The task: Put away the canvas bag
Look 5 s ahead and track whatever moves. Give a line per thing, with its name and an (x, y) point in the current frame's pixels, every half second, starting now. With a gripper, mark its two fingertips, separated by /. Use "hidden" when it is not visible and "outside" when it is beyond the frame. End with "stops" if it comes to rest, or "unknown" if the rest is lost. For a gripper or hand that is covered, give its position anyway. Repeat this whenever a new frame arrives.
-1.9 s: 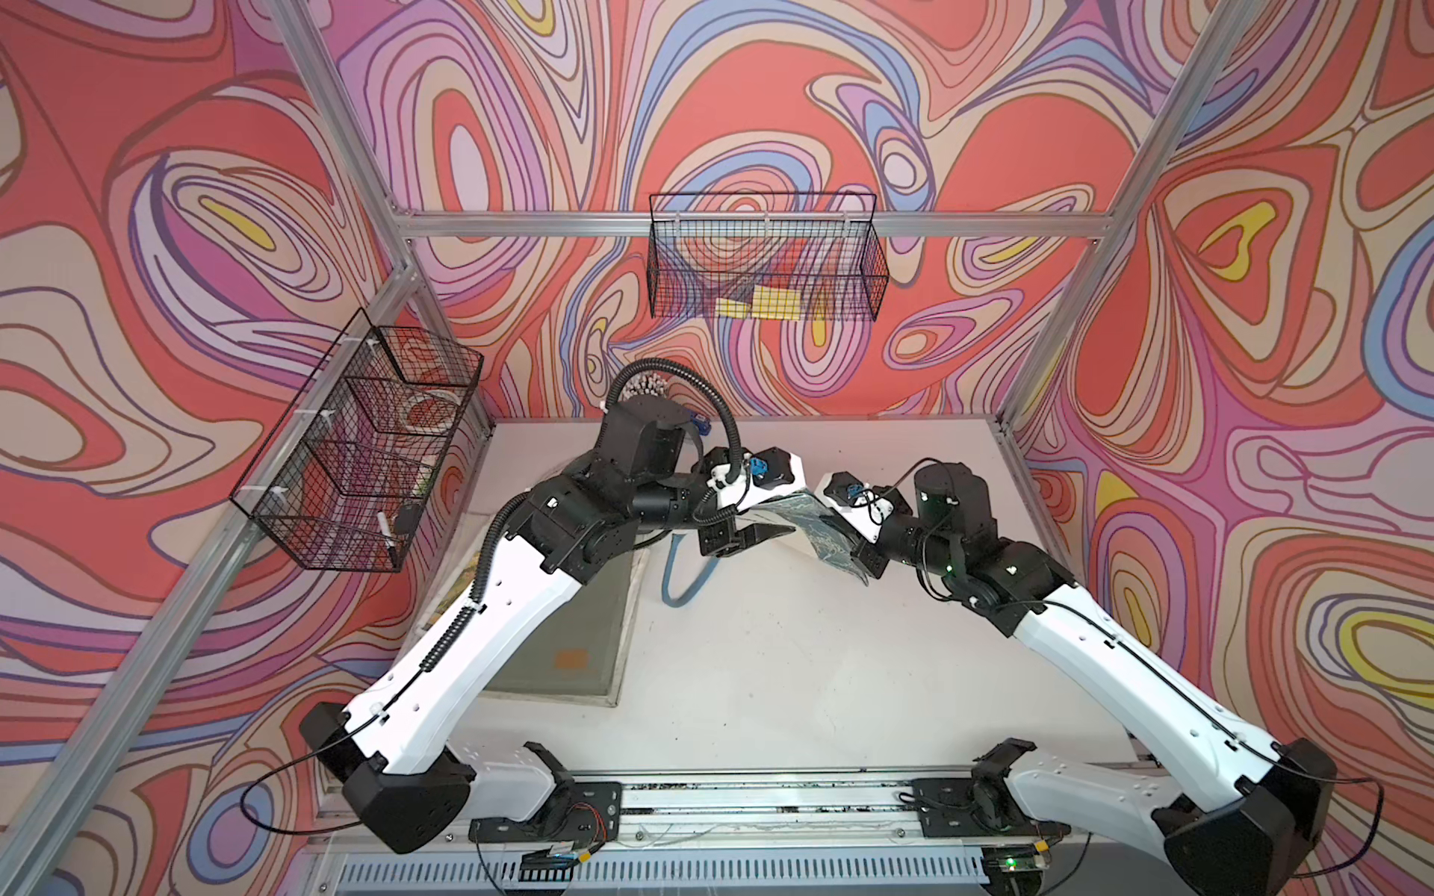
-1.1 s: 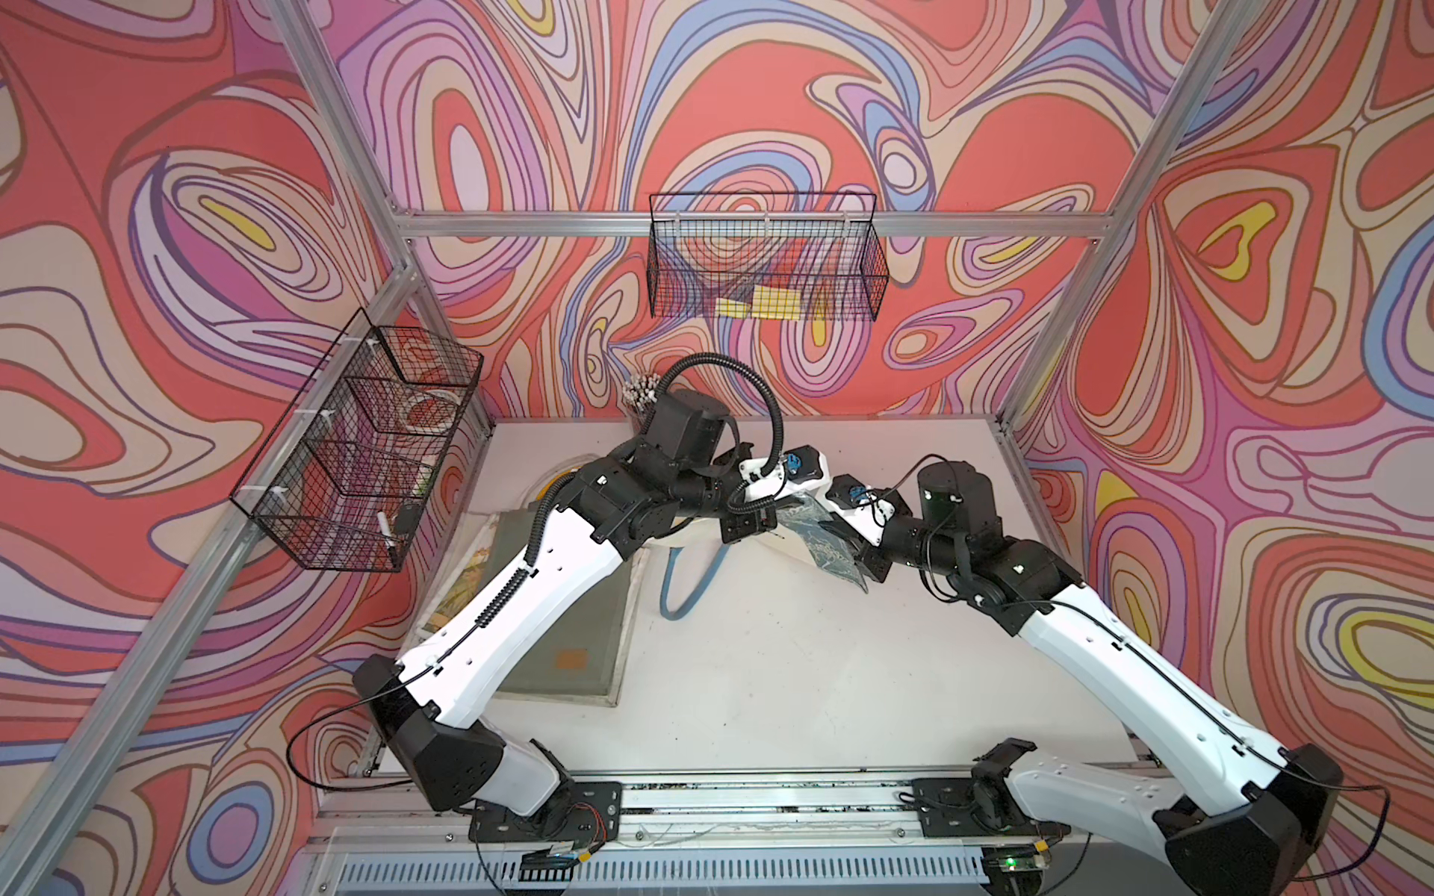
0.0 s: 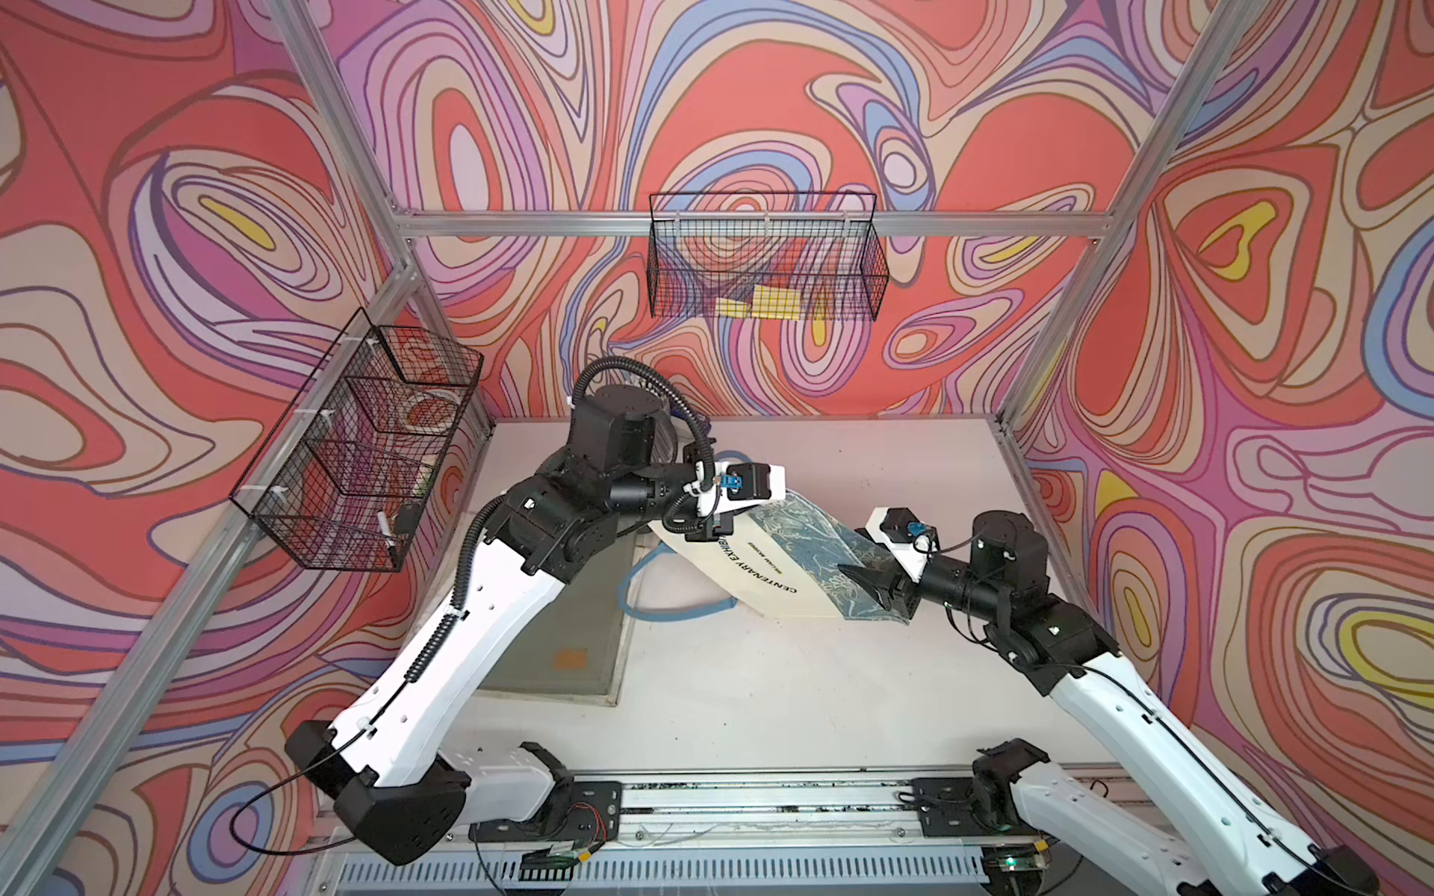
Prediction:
cream and blue canvas bag: (775, 556) (767, 548) (771, 526) (780, 497) (793, 484) (806, 502) (811, 510) (809, 520) (804, 536) (799, 528) (785, 534)
robot's left gripper: (781, 488)/(781, 495) (771, 458)/(772, 464) (768, 449)/(770, 456) (737, 407)/(760, 451) (805, 468)/(811, 528) (826, 460)/(823, 516) (812, 476)/(812, 500) (793, 485)/(793, 488) (767, 483)/(767, 487) (762, 474)/(763, 482) (726, 476)/(751, 525)
robot's right gripper: (840, 566)/(858, 534) (826, 583)/(842, 549) (841, 562)/(841, 561) (866, 520)/(867, 518) (880, 509)/(882, 507) (891, 511)/(892, 509) (893, 510)/(894, 508) (869, 527)/(887, 507) (862, 555)/(883, 527) (868, 543)/(870, 540) (867, 520)/(869, 517)

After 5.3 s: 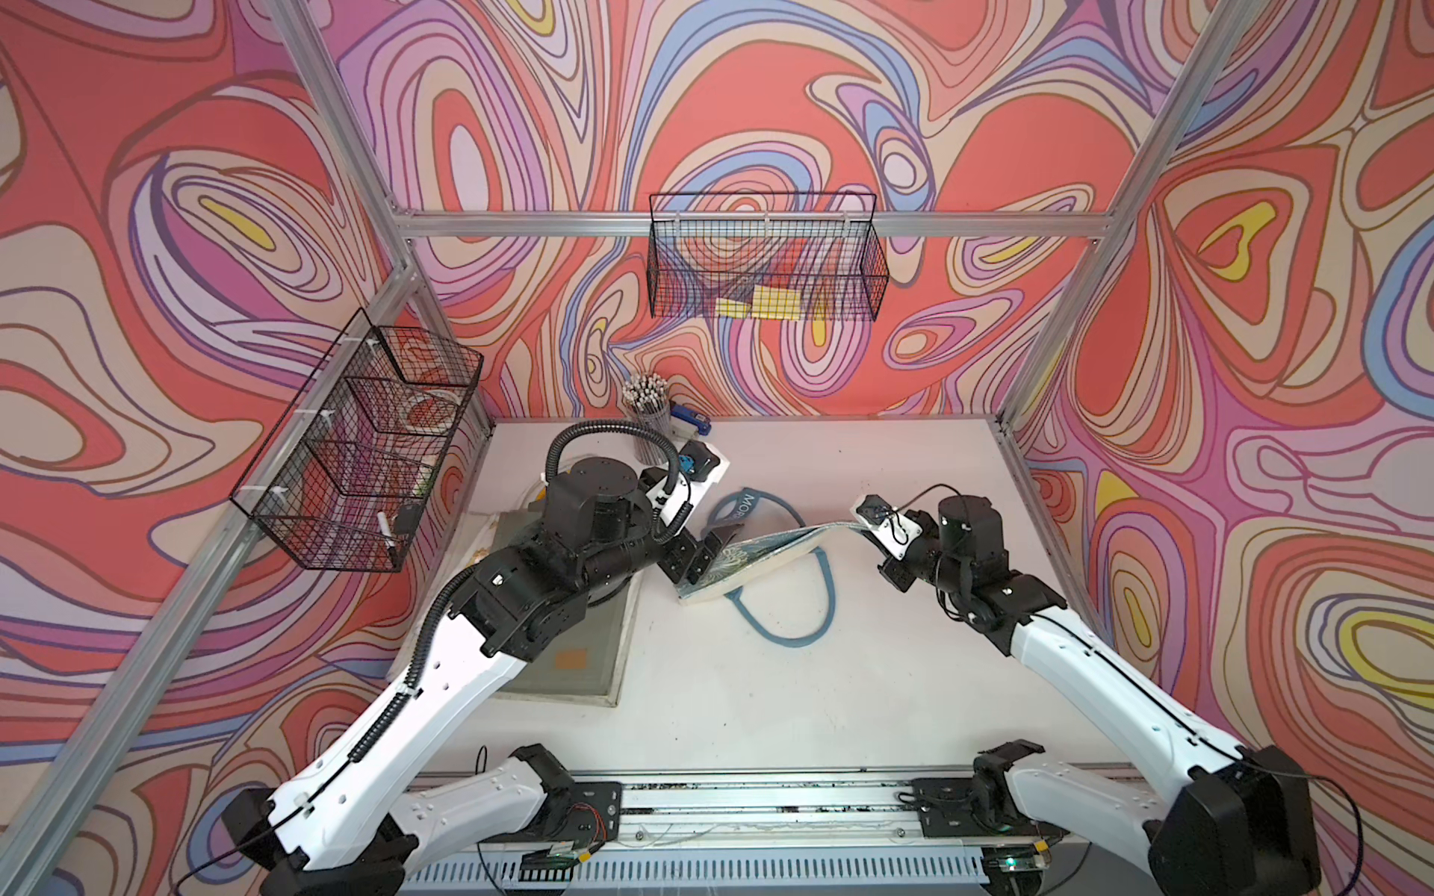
cream and blue canvas bag: (768, 560) (773, 580) (775, 596) (778, 609) (780, 614) (783, 591) (747, 539) (675, 510) (634, 495) (586, 566) (560, 610)
robot's left gripper: (701, 484)/(741, 526) (657, 526)/(706, 520) (660, 611)/(696, 575) (672, 651)/(698, 601) (689, 633)/(697, 613) (699, 579)/(699, 577) (675, 491)/(677, 490) (606, 444)/(608, 444) (565, 413)/(567, 412) (521, 495)/(523, 494) (444, 520)/(493, 507)
robot's right gripper: (865, 531)/(867, 528) (877, 569)/(879, 566) (879, 587)/(881, 583) (882, 603)/(883, 599) (880, 610)/(881, 606) (888, 626)/(890, 622) (865, 606)/(866, 602) (745, 612)/(744, 609) (721, 575)/(720, 572) (652, 653)/(650, 650) (608, 705)/(597, 679)

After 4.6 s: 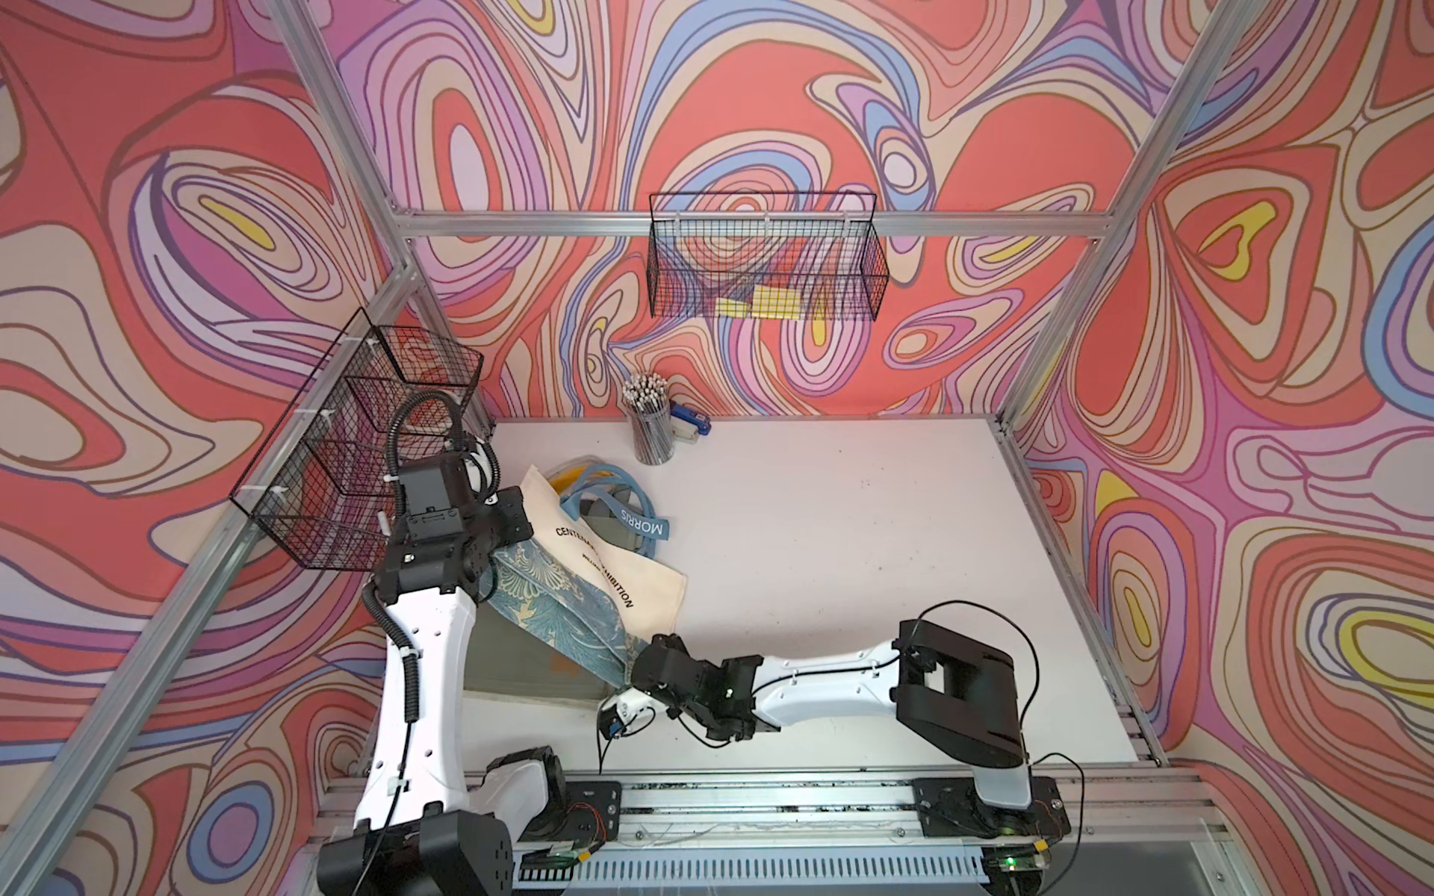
cream and blue canvas bag: (576, 585) (556, 616) (563, 620) (567, 620) (567, 620) (567, 620) (565, 611) (559, 592) stops
robot's left gripper: (508, 504)/(511, 504) (444, 519)/(494, 505) (490, 538)/(532, 519) (554, 600)/(575, 583) (561, 624)/(581, 605) (552, 611)/(575, 590) (526, 584)/(554, 565) (538, 602)/(564, 582) (582, 619)/(603, 599) (557, 587)/(587, 568) (548, 626)/(582, 607)
robot's right gripper: (645, 660)/(643, 657) (603, 705)/(593, 677) (640, 689)/(636, 648) (662, 628)/(677, 600) (672, 587)/(690, 585) (664, 581)/(681, 586) (653, 558)/(654, 558) (649, 539)/(651, 539) (651, 535)/(662, 534) (719, 509)/(735, 499) (794, 540)/(820, 527)

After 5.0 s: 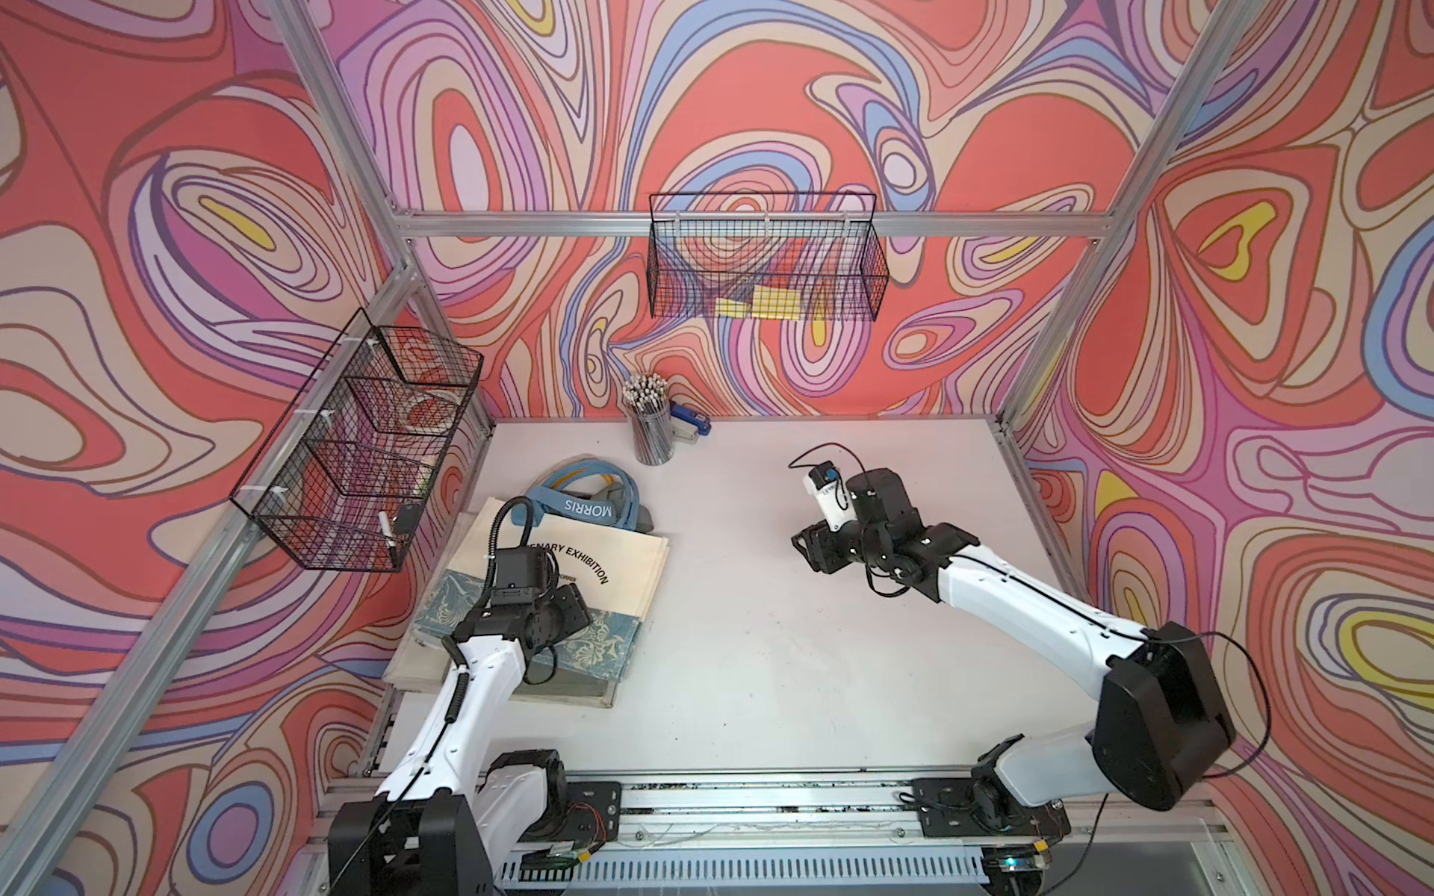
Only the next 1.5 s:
robot's left gripper: (548, 626)/(582, 607) (524, 584)/(579, 572) (545, 568)/(598, 564) (552, 537)/(604, 535)
robot's right gripper: (794, 540)/(820, 527) (875, 510)/(927, 503) (890, 546)/(940, 543) (897, 521)/(947, 520)

